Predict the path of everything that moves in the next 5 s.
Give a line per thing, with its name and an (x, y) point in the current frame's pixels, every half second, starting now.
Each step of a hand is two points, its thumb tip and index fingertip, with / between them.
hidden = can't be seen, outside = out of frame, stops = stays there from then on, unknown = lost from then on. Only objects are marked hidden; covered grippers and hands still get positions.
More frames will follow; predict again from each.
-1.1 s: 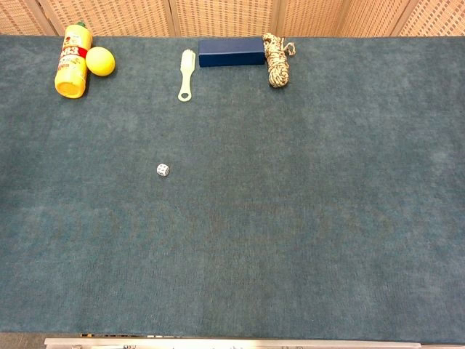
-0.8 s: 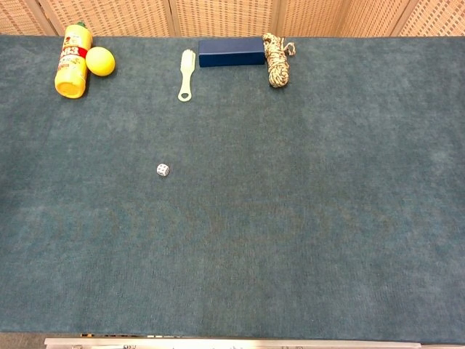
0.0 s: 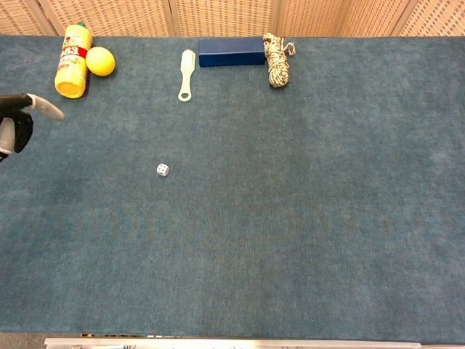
small white die: (163, 170) (163, 170) (163, 170) (163, 170) (163, 170) (163, 170) (164, 170) (166, 168) (167, 166) (168, 163) (169, 159)
five-fingered robot hand: (9, 120)/(63, 118) (60, 146)/(104, 156) (92, 162)/(129, 172) (111, 166)/(148, 174) (119, 170)/(154, 177) (123, 171)/(157, 178) (127, 169)/(160, 176) (132, 167)/(164, 175) (132, 163)/(164, 171) (134, 159)/(166, 167) (137, 157)/(169, 165)

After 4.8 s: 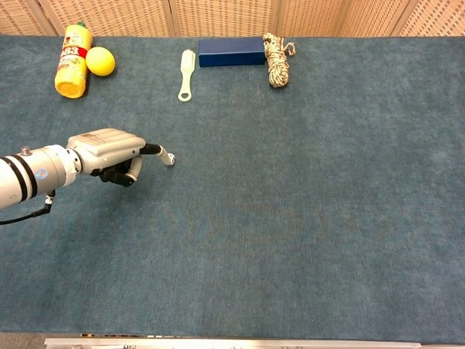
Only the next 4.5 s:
small white die: (169, 159) (169, 159) (170, 159) (169, 154) (169, 150) (169, 143) (171, 139) stops
five-fingered robot hand: (137, 156)/(169, 164) (137, 159)/(168, 167) (140, 159)/(171, 167) (140, 154)/(169, 161) (140, 151)/(169, 157) (142, 145)/(169, 150) (144, 140)/(172, 144) (131, 133)/(162, 133) (91, 137)/(117, 104) (38, 158)/(55, 91)

